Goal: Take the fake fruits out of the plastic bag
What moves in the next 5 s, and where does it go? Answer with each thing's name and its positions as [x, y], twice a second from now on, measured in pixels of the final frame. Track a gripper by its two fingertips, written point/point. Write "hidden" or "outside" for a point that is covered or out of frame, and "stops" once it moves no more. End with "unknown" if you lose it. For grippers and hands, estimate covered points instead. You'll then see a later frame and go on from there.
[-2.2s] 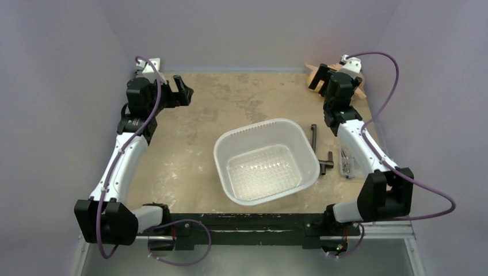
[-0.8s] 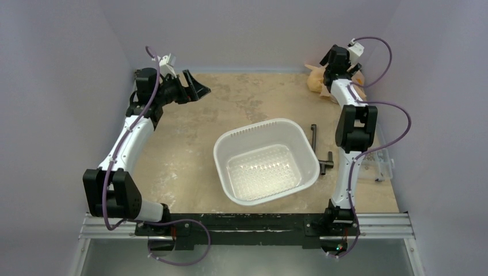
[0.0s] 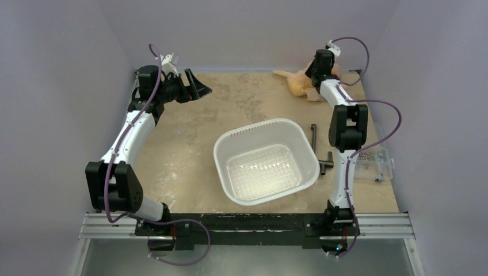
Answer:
orange plastic bag: [310, 82] [251, 96] [237, 107] [222, 119] [222, 121] [221, 121] [218, 119] [214, 113] stops
robot's left gripper: [198, 93]/[211, 90] [202, 96]/[213, 92] [200, 95]/[210, 91] [192, 96]/[201, 90] [207, 103]/[217, 97] [209, 108]/[217, 106] [209, 106]/[209, 106] [180, 93]/[180, 93] [185, 96]/[195, 91] [197, 104]/[204, 102] [178, 94]/[178, 93]
robot's right gripper: [310, 70]/[310, 71] [252, 80]/[253, 80] [221, 95]/[222, 95] [213, 109]/[216, 106] [216, 111]/[227, 100] [214, 121]/[225, 111] [219, 117]/[221, 115] [227, 108]/[228, 107] [224, 109]/[225, 109] [221, 113]/[222, 113] [242, 105]/[243, 105]

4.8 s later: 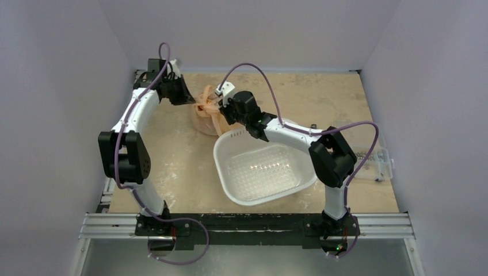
orange plastic bag: [210, 113] [216, 109] [210, 109] [211, 110] [230, 99] [228, 104] [229, 105] [226, 105] [228, 102] [232, 85] [228, 98]
robot's left gripper: [194, 101]/[194, 101] [182, 93]/[183, 93] [188, 93]/[188, 92] [193, 94]/[193, 93] [192, 93]/[192, 93] [185, 95]/[199, 92] [203, 95]/[219, 111] [215, 95]/[215, 96] [204, 82]/[204, 82] [208, 64]/[208, 64] [206, 89]/[209, 88]
robot's right gripper: [222, 111]/[223, 110] [248, 102]/[249, 102] [215, 103]/[228, 90] [221, 95]/[222, 95] [255, 82]/[255, 82] [243, 83]/[244, 83] [244, 91]/[245, 90] [247, 94]/[248, 94] [259, 93]/[259, 93] [259, 58]/[260, 58] [259, 78]/[271, 79]

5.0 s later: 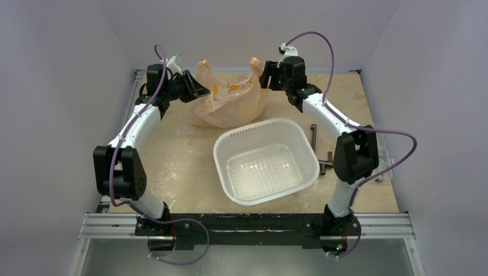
orange plastic bag: [228, 99] [226, 100] [226, 101] [224, 105] [208, 124] [206, 127] [206, 127] [206, 127] [206, 127] [201, 133] [194, 141]
red fake fruit: hidden hidden [221, 104] [215, 108] [208, 131] [208, 135] [208, 135] [210, 135] [210, 136] hidden hidden
dark brown fake fruit: hidden [231, 95] [233, 97] [227, 100] [210, 120] [209, 124] [209, 124] [210, 126] hidden hidden hidden
robot's left gripper: [206, 93]/[209, 91] [206, 92]/[207, 91] [214, 96]/[214, 96] [200, 100]/[200, 100] [173, 128]/[188, 128] [168, 92]/[190, 91] [194, 102]/[201, 102] [200, 108]/[201, 108] [189, 103]/[208, 105] [203, 113]/[204, 113] [184, 118]/[185, 118]
robot's right gripper: [259, 79]/[272, 79] [244, 80]/[265, 75] [236, 84]/[255, 76] [226, 89]/[243, 85] [197, 116]/[210, 108] [206, 104]/[221, 97] [218, 105]/[229, 100] [210, 112]/[220, 106] [212, 113]/[223, 106] [219, 110]/[230, 103] [197, 133]/[203, 128]

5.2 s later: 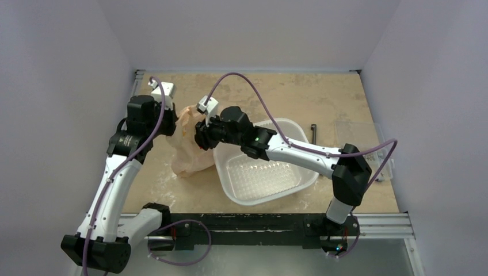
orange plastic bag: [192, 143] [192, 139] [193, 132] [193, 132] [188, 129] [180, 125] [182, 127] [183, 128] [183, 136] [183, 142] [183, 145]
yellow fake fruit: hidden hidden hidden hidden [192, 125] [181, 118] [180, 121] [181, 123] [187, 127] [191, 129] [193, 129]
dark brown fake fruit: hidden [192, 135] [189, 133] [189, 133] [185, 130] [175, 124] hidden hidden hidden [177, 130] hidden
robot's left gripper: [179, 120]/[179, 121] [173, 121]/[173, 122] [169, 121]/[169, 121] [172, 122]/[173, 122] [169, 121]/[169, 121] [160, 119]/[160, 119] [168, 120]/[168, 120] [166, 119]/[167, 119] [166, 125]/[167, 125] [172, 129]/[173, 129] [176, 132]/[176, 132]
robot's right gripper: [192, 138]/[197, 132] [194, 90]/[205, 88] [199, 97]/[213, 93] [191, 123]/[210, 109] [197, 86]/[198, 85] [191, 69]/[197, 66] [203, 98]/[220, 89] [180, 140]/[185, 134] [182, 179]/[187, 171] [179, 147]/[186, 138] [179, 145]/[186, 136]

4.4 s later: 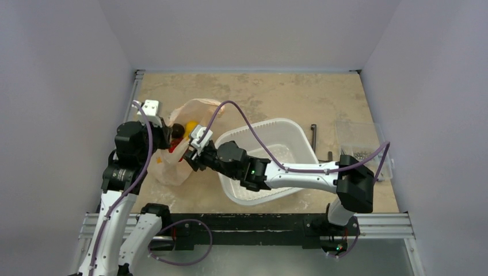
orange plastic bag: [183, 141] [183, 144] [184, 147] [184, 147] [187, 140] [193, 137] [196, 132] [203, 120] [224, 91] [231, 90] [232, 91]
yellow fake fruit: [191, 129] [193, 129] [195, 129] [195, 128] [193, 127] hidden [203, 133] [206, 128] hidden hidden hidden
red fake fruit: [175, 144] hidden hidden hidden hidden hidden hidden hidden [230, 96] hidden [233, 96]
robot's left gripper: [171, 127]/[172, 128] [175, 132]/[176, 132] [175, 133]/[176, 133] [167, 133]/[168, 133] [173, 122]/[174, 122] [179, 113]/[179, 113] [186, 109]/[187, 109] [190, 95]/[191, 95] [171, 73]/[189, 73] [183, 94]/[207, 93] [197, 67]/[219, 61]
robot's right gripper: [180, 153]/[187, 144] [181, 145]/[188, 137] [173, 151]/[183, 136] [182, 160]/[191, 148] [186, 137]/[203, 115] [220, 110]/[242, 93] [230, 94]/[251, 80] [227, 87]/[228, 86] [225, 61]/[225, 61] [222, 80]/[223, 79] [225, 80]/[225, 79]

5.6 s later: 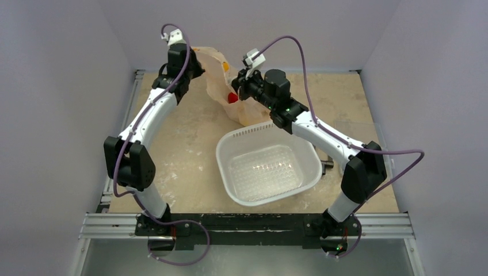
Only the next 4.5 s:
orange plastic bag: [230, 89] [213, 89] [197, 99] [192, 105] [192, 106] [197, 108] [203, 109] [205, 110] [207, 111] [209, 108]
red fake fruit: [233, 98] [210, 97] [196, 106] [194, 110] hidden hidden [205, 113] [202, 115] stops
reddish fake grapes: hidden [211, 97] [210, 106] [209, 110] [210, 112] [212, 113] [213, 113] stops
robot's left gripper: [198, 65]/[199, 65] [171, 64]/[171, 64] [148, 104]/[161, 99] [187, 150]/[197, 147] [193, 114]/[204, 112] [192, 111]/[201, 109] [194, 126]/[204, 124] [189, 122]/[205, 116] [187, 115]/[205, 107] [194, 110]/[205, 105]
robot's right gripper: [229, 80]/[230, 80] [227, 60]/[228, 59] [213, 95]/[214, 94] [214, 95]/[215, 95] [216, 102]/[216, 101] [219, 97]/[219, 96] [230, 121]/[230, 121] [229, 119]/[229, 119] [226, 111]/[227, 111] [227, 113]/[227, 113]

